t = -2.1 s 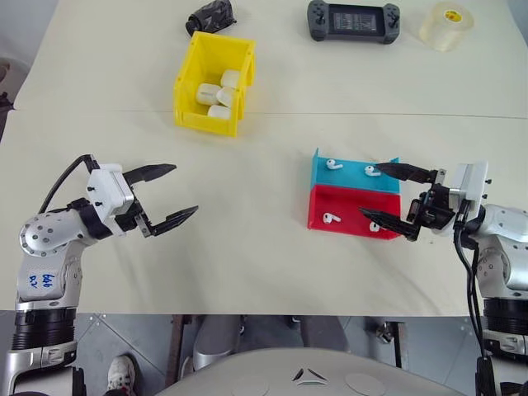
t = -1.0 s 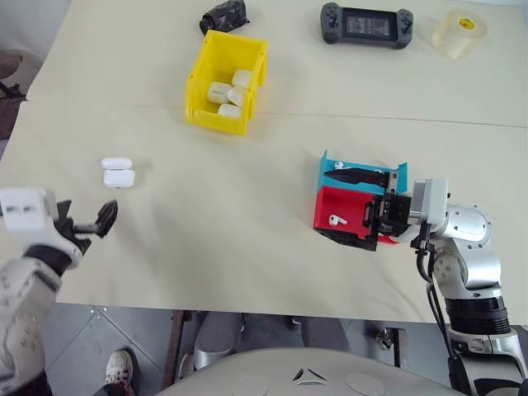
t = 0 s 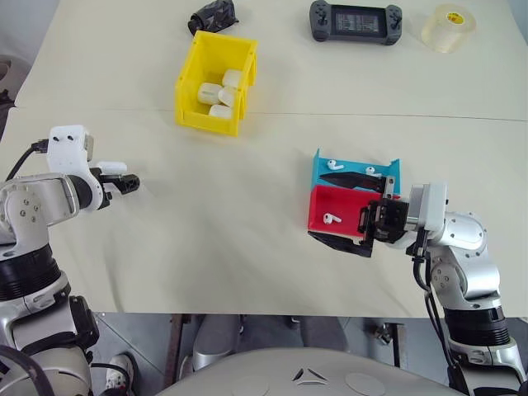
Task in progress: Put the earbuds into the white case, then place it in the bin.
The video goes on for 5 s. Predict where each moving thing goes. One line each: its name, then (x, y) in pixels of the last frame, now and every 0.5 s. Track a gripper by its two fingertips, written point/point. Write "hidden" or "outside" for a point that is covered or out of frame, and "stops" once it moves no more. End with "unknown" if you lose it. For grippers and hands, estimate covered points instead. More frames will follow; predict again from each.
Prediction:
white earbud case: (111, 176) (122, 175) (137, 174) (193, 183) (246, 203) (299, 224) (299, 234) (296, 235) (295, 234) (293, 232) (288, 223)
white earbud: hidden hidden hidden (381, 229) (382, 229) (383, 229) (383, 230) (383, 229) (383, 229) (376, 224) (342, 195)
left gripper: (95, 179)/(135, 181) (109, 178)/(145, 184) (127, 177)/(156, 187) (188, 176)/(209, 200) (245, 188)/(259, 225) (302, 200)/(309, 251) (306, 211)/(307, 261) (304, 212)/(305, 262) (302, 211)/(303, 261) (300, 210)/(302, 259) (292, 201)/(299, 251)
right gripper: (318, 176)/(308, 232) (317, 171)/(304, 226) (316, 164)/(302, 221) (334, 167)/(319, 221) (369, 183)/(352, 232) (403, 199)/(386, 243) (386, 204)/(370, 246) (384, 213)/(371, 246) (382, 220)/(374, 239) (374, 218)/(370, 229) (339, 186)/(334, 201)

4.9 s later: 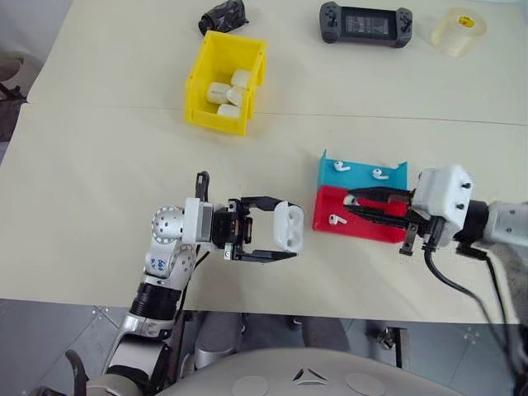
white earbud case: (288, 227) (291, 207) (290, 190) (292, 185) (295, 183) (294, 181) (287, 178) (276, 198) (278, 199) (278, 202) (281, 203)
white earbud: (351, 200) (309, 175) (298, 166) (301, 164) (306, 163) (304, 163) (293, 167) (281, 187) (283, 188) stops
left gripper: (292, 205)/(299, 254) (291, 187)/(299, 238) (289, 171)/(301, 222) (291, 167)/(304, 218) (294, 166)/(306, 216) (292, 164)/(306, 214) (284, 160)/(301, 210) (274, 178)/(291, 226) (275, 179)/(294, 226) stops
right gripper: (346, 191)/(343, 206) (307, 163)/(298, 179) (297, 153)/(286, 168) (302, 151)/(290, 166) (308, 150)/(296, 165) (321, 136)/(297, 169) (349, 145)/(315, 194) (432, 186)/(399, 221) (425, 167)/(394, 201) (396, 146)/(378, 182) (383, 151)/(376, 184)

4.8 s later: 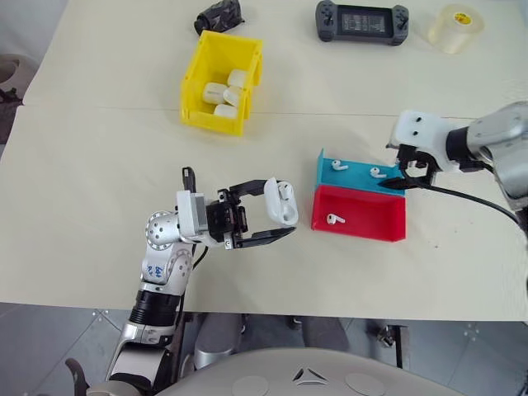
white earbud case: (281, 202) (281, 203) (282, 199) (283, 192) (282, 182) (281, 177) (282, 176) (282, 177) (282, 190) (282, 201) (272, 180)
white earbud: (285, 191) (285, 192) (286, 187) (287, 181) (286, 170) (285, 166) (287, 165) (287, 164) hidden hidden hidden
white earbud: (377, 173) (377, 173) (376, 173) (365, 160) (335, 151) (314, 156) (300, 173) (290, 184) hidden hidden hidden
left gripper: (277, 181)/(296, 228) (277, 183)/(297, 228) (278, 179)/(298, 224) (278, 172)/(299, 218) (278, 163)/(298, 208) (277, 159)/(297, 203) (278, 159)/(297, 204) (278, 160)/(295, 205) (281, 172)/(290, 213) (281, 185)/(285, 221) (269, 162)/(279, 201)
right gripper: (386, 147)/(377, 184) (378, 157)/(374, 183) (373, 164)/(371, 180) (362, 153)/(360, 167) (333, 142)/(328, 157) (315, 144)/(308, 161) (302, 161)/(295, 181) (294, 172)/(286, 200) (280, 182)/(277, 198) (271, 189)/(271, 195) (314, 188)/(313, 195)

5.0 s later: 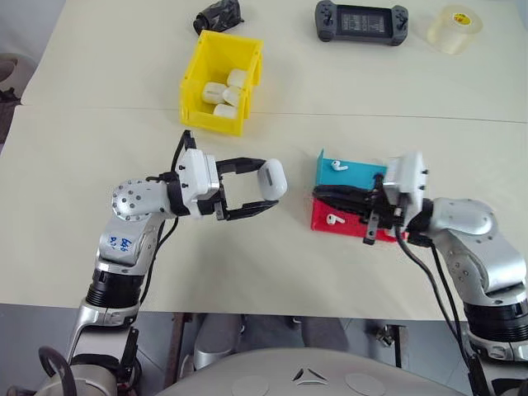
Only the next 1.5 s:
white earbud case: (272, 180) (213, 120) (213, 90) (217, 99)
left gripper: (269, 162)/(279, 201) (202, 112)/(229, 133) (196, 80)/(230, 95) (204, 114)/(230, 142)
right gripper: (314, 188)/(313, 195) (390, 163)/(357, 191) (414, 143)/(369, 181) (405, 143)/(363, 182)

